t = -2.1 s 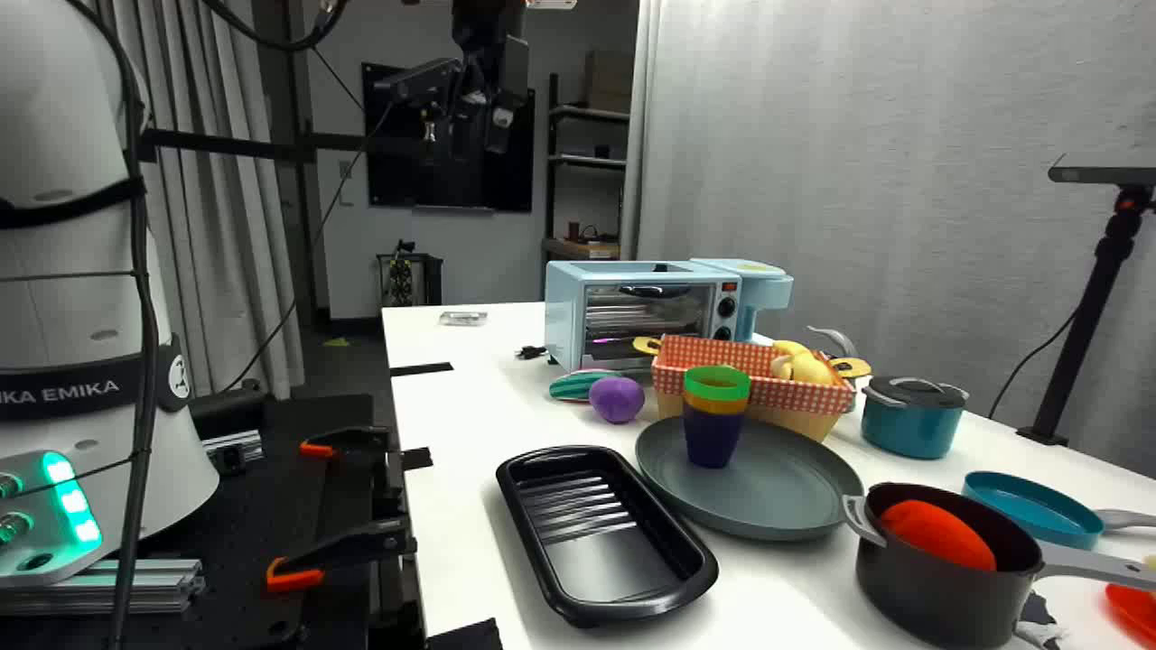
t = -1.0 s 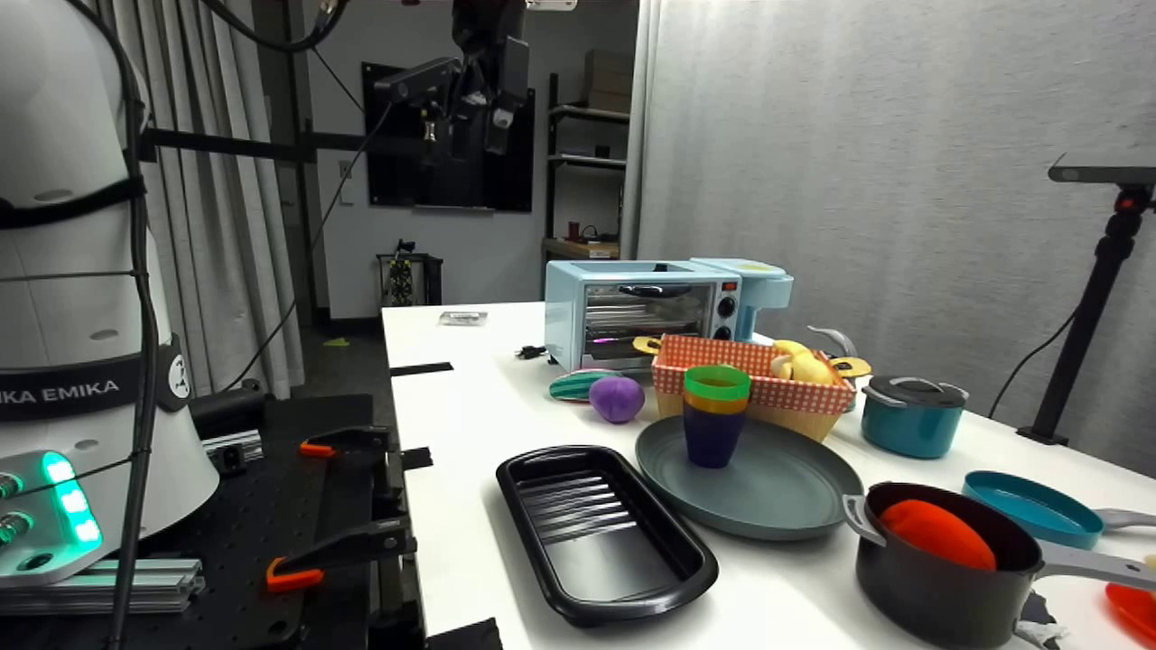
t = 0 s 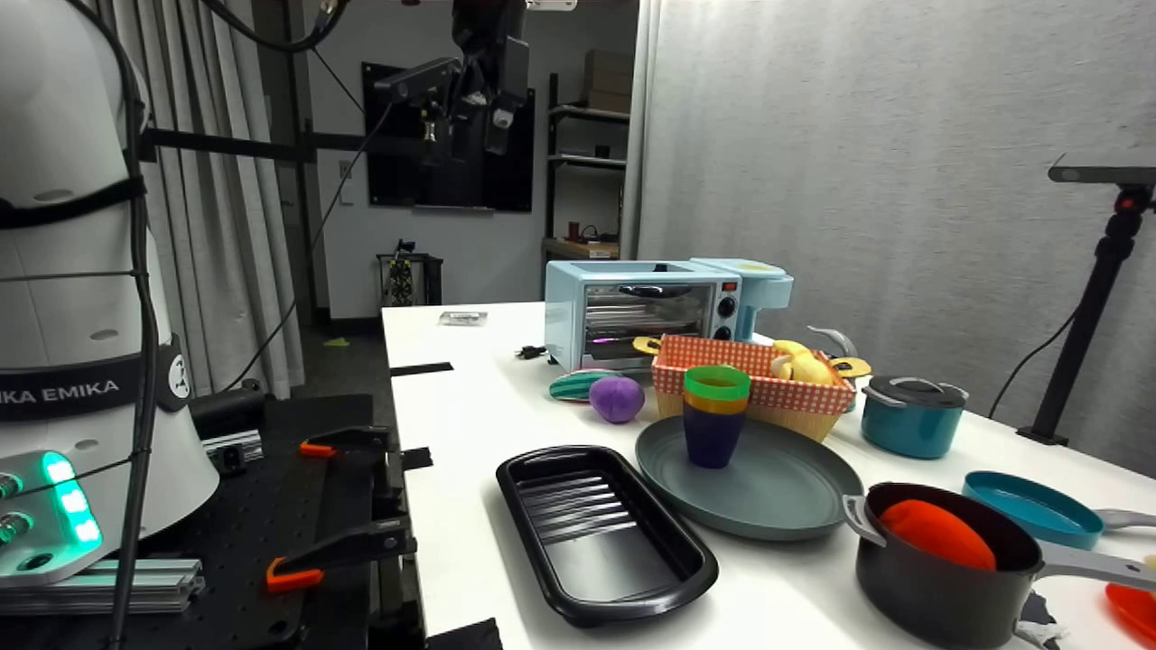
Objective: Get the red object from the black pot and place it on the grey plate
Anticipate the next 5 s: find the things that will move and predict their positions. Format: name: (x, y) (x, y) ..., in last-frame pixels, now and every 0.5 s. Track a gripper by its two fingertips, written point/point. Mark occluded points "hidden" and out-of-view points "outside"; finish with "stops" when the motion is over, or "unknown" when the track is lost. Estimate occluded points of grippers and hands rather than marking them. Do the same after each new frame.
gripper: (494, 151)/(461, 159) (494, 151)/(461, 159) (494, 151)/(461, 159) (494, 152)/(461, 159) (499, 163)/(466, 170) (553, 196)/(521, 203) (591, 219)/(564, 225) (591, 222)/(565, 228) (612, 240)/(584, 243) (678, 263)/(646, 263) (726, 282)/(697, 282)

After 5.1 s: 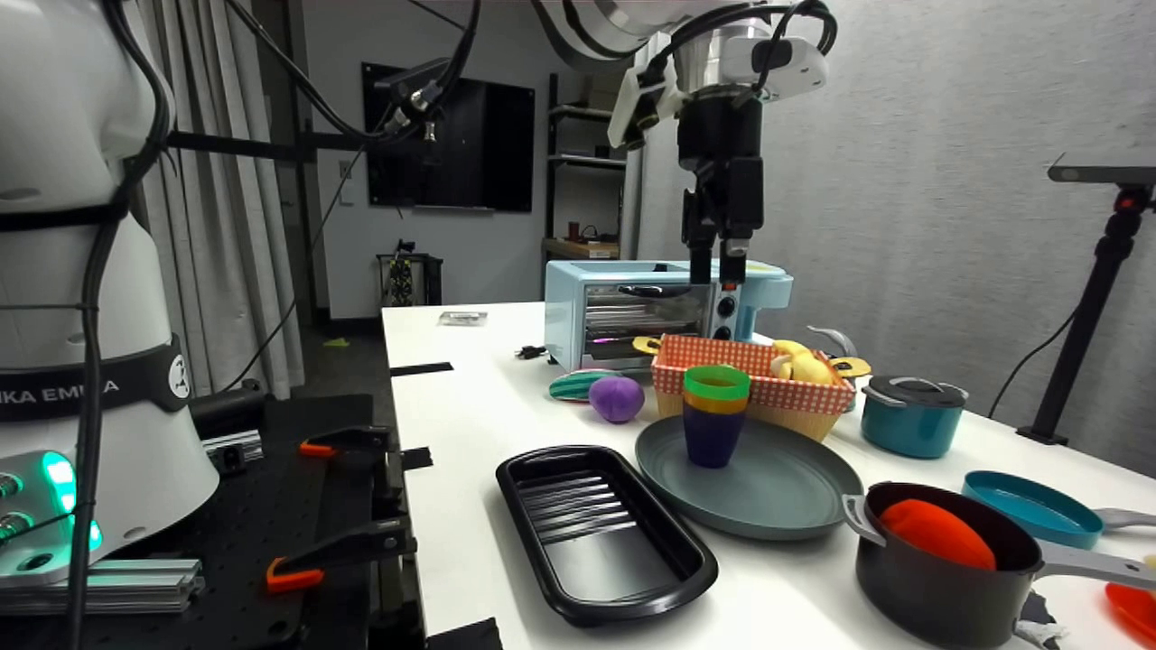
gripper: (732, 283)/(703, 284) (743, 287)/(715, 287) (748, 305)/(720, 302) (814, 324)/(782, 320) (878, 361)/(842, 352) (935, 413)/(895, 397) (968, 445)/(927, 424) (971, 451)/(930, 429) (965, 459)/(925, 436) (972, 486)/(931, 460) (968, 509)/(927, 480)

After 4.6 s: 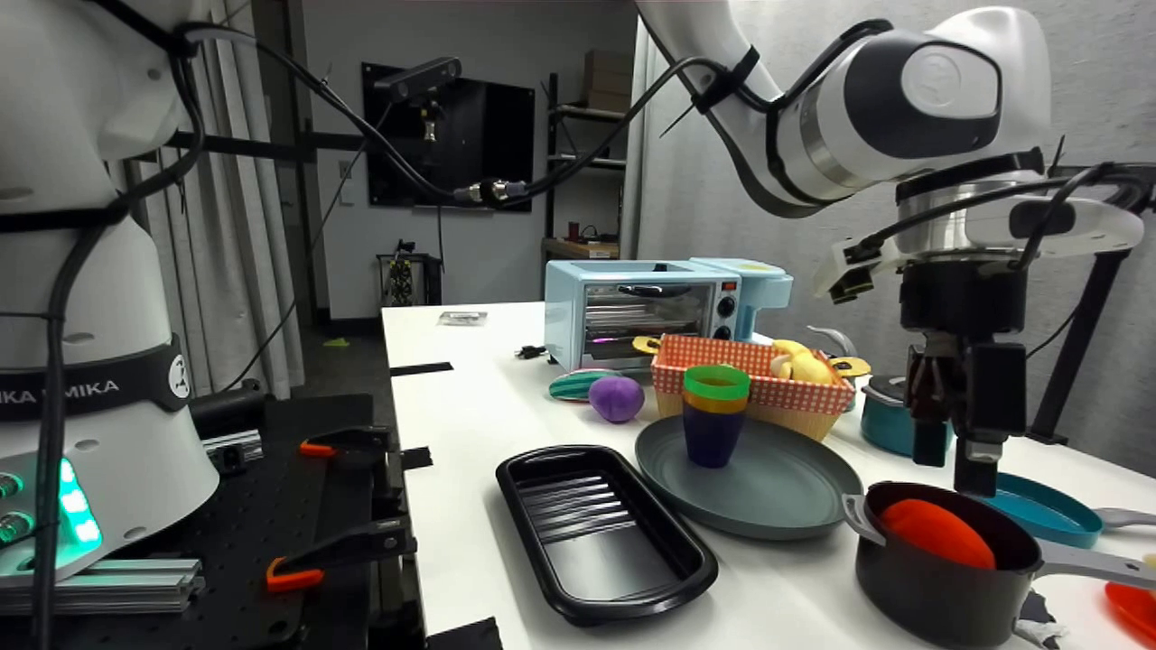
gripper: (972, 493)/(930, 465) (973, 511)/(931, 482) (1002, 517)/(960, 482) (982, 527)/(950, 487) (991, 549)/(961, 505) (1003, 571)/(972, 522) (1009, 561)/(974, 512) (1011, 543)/(973, 498) (999, 534)/(966, 496) (959, 557)/(932, 516) (931, 571)/(915, 541)

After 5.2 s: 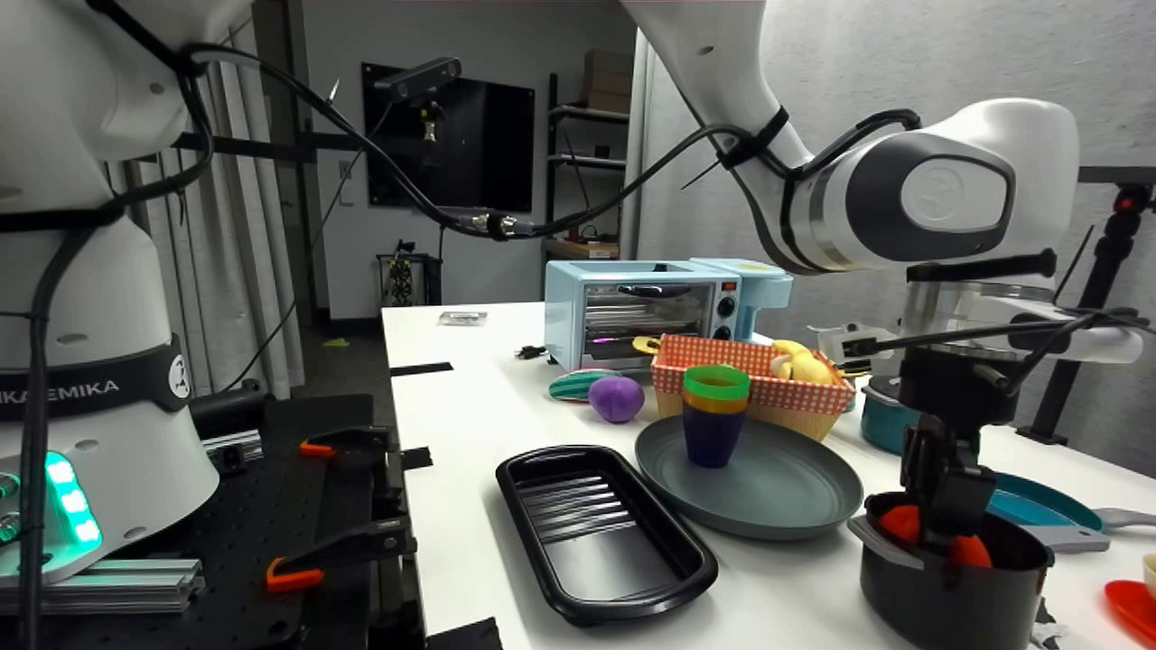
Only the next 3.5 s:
red plush ball: (934, 547) (926, 526) (916, 428) (833, 382) (771, 389) (741, 437) (760, 476) (775, 489)
gripper: (928, 568)/(917, 548) (926, 533)/(918, 521) (917, 433)/(907, 427) (843, 356)/(833, 353) (759, 395)/(752, 391) (746, 400)/(730, 390) (753, 365)/(730, 355) (731, 318)/(708, 317)

